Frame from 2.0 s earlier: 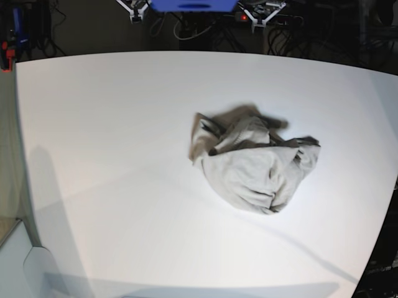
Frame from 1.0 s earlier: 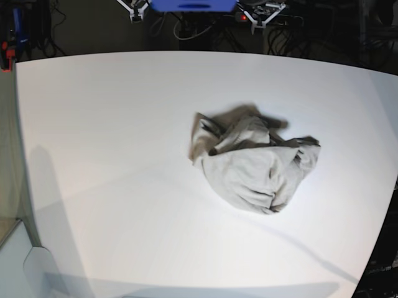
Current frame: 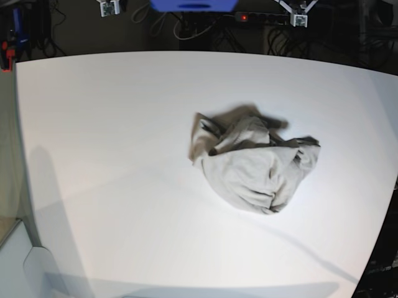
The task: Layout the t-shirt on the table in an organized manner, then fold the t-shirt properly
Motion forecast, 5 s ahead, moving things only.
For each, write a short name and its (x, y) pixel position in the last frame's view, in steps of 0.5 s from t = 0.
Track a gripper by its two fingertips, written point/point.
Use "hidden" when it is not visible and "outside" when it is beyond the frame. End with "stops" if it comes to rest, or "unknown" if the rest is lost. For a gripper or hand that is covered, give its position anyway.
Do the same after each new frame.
light grey t-shirt: (256, 164) (256, 164) (256, 164) (256, 164) (256, 164) (256, 164) (256, 164) (256, 164) (258, 164) (250, 166) (226, 169)
robot's left gripper: (282, 13)/(282, 13) (302, 28)/(302, 28) (307, 51)/(307, 51) (316, 66)/(306, 67) (340, 82)/(323, 84) (339, 86)/(322, 88) stops
robot's right gripper: (125, 12)/(124, 12) (119, 43)/(118, 43) (173, 67)/(171, 68) (227, 94)/(215, 101) (246, 138)/(230, 149) (243, 150)/(227, 161) (240, 144)/(226, 155) (237, 148)/(222, 159) (229, 157)/(228, 158) (217, 195)/(215, 196) (130, 233)/(128, 233)

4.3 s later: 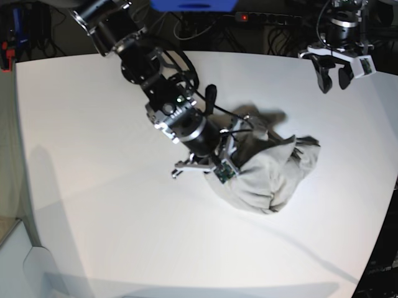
light grey t-shirt: (260, 165) (236, 168) (212, 171) (192, 174) (189, 174) (185, 174) (183, 174) (183, 174) (186, 174) (199, 171) (217, 166)
robot's left gripper: (339, 89)/(323, 91) (339, 89)/(323, 92) (340, 94)/(323, 97) (340, 97)/(323, 100) (339, 90)/(321, 93) (328, 132)/(311, 135) (308, 139)/(293, 143) (280, 140)/(264, 142) (282, 146)/(281, 147) (373, 174)/(371, 175) (373, 147)/(370, 149)
robot's right gripper: (236, 170)/(235, 171) (169, 227)/(167, 228) (98, 222)/(96, 222) (76, 262)/(74, 262) (122, 241)/(118, 242) (120, 206)/(108, 209) (113, 170)/(101, 173) (115, 156)/(103, 159) (128, 147)/(116, 150) (142, 143)/(130, 147) (179, 126)/(168, 132)

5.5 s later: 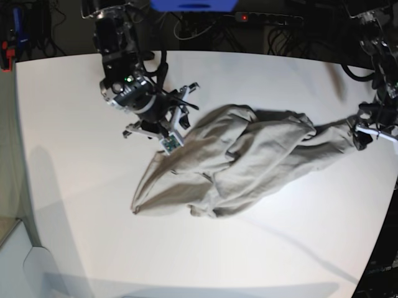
light grey t-shirt: (235, 160) (235, 160) (235, 160) (235, 161) (223, 161) (223, 158) stops
robot's left gripper: (381, 138)/(358, 149) (379, 130)/(357, 140) (380, 128)/(357, 138) (380, 129)/(357, 138) (381, 131)/(358, 141) (375, 129)/(352, 139) (375, 128)/(352, 138) (375, 127)/(352, 137) (375, 127)/(352, 137) (375, 128)/(352, 138) (372, 127)/(350, 137)
robot's right gripper: (188, 125)/(178, 132) (211, 124)/(202, 132) (212, 134)/(203, 141) (210, 133)/(203, 138) (162, 142)/(161, 143) (105, 171)/(103, 171) (153, 145)/(152, 146) (160, 135)/(159, 136) (161, 141)/(160, 142) (169, 135)/(153, 148) (168, 129)/(152, 142)

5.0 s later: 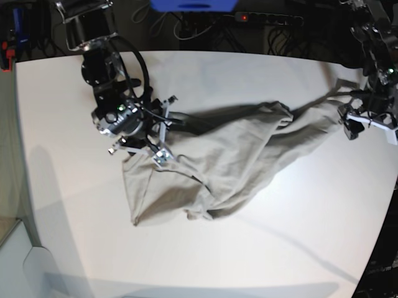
light grey t-shirt: (223, 158) (207, 154) (184, 151) (175, 150) (175, 150) (175, 150) (181, 158) (191, 161) (191, 151) (185, 142) (183, 140)
robot's left gripper: (372, 127)/(350, 137) (373, 129)/(350, 139) (373, 124)/(350, 134) (341, 138)/(315, 146) (263, 183)/(237, 188) (223, 173)/(198, 175) (223, 191)/(222, 191) (170, 203)/(169, 202) (145, 147)/(144, 146) (143, 127)/(133, 119) (195, 167)/(166, 158)
robot's right gripper: (168, 129)/(152, 142) (132, 149)/(131, 150) (88, 186)/(87, 186) (100, 153)/(99, 154) (107, 137)/(102, 141) (107, 137)/(101, 141) (107, 137)/(102, 141) (107, 137)/(102, 141) (90, 135)/(85, 138) (84, 134)/(78, 137) (84, 134)/(79, 137)

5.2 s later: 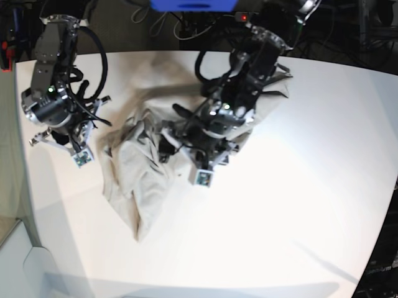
light grey t-shirt: (183, 140) (183, 140) (183, 140) (183, 140) (183, 140) (182, 147) (186, 158) (201, 165) (213, 169) stops
robot's left gripper: (192, 167)/(164, 161) (181, 180)/(153, 175) (195, 175)/(169, 174) (184, 172)/(158, 169) (174, 168)/(169, 167) (172, 194)/(170, 194) (251, 213)/(249, 213) (298, 237)/(296, 237) (332, 226)/(306, 231) (331, 177)/(304, 183) (304, 134)/(277, 140)
robot's right gripper: (88, 134)/(83, 137) (96, 133)/(91, 137) (96, 136)/(91, 139) (96, 135)/(91, 139) (97, 136)/(92, 139) (97, 136)/(92, 139) (98, 134)/(92, 138) (112, 132)/(107, 136) (122, 125)/(117, 129) (120, 133)/(115, 137) (124, 148)/(119, 152)

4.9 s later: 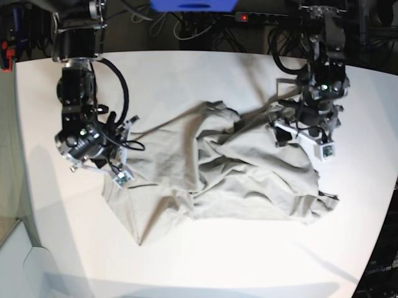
light grey t-shirt: (214, 169) (214, 169) (210, 168) (202, 165) (195, 163) (195, 163) (195, 163) (195, 163) (195, 163) (192, 160) (190, 158)
robot's left gripper: (308, 138)/(281, 144) (277, 119)/(250, 122) (300, 114)/(273, 116) (323, 113)/(296, 112) (336, 132)/(307, 133) (331, 129)/(304, 131) (355, 125)/(328, 131) (354, 125)/(328, 130) (355, 129)/(329, 135) stops
robot's right gripper: (123, 147)/(118, 151) (130, 144)/(126, 147) (105, 149)/(101, 151) (79, 142)/(74, 145) (65, 151)/(59, 154) (119, 114)/(114, 117) (137, 108)/(117, 121) (152, 102)/(134, 113) (162, 113)/(143, 124) (157, 117)/(150, 122) (133, 140)/(130, 142)

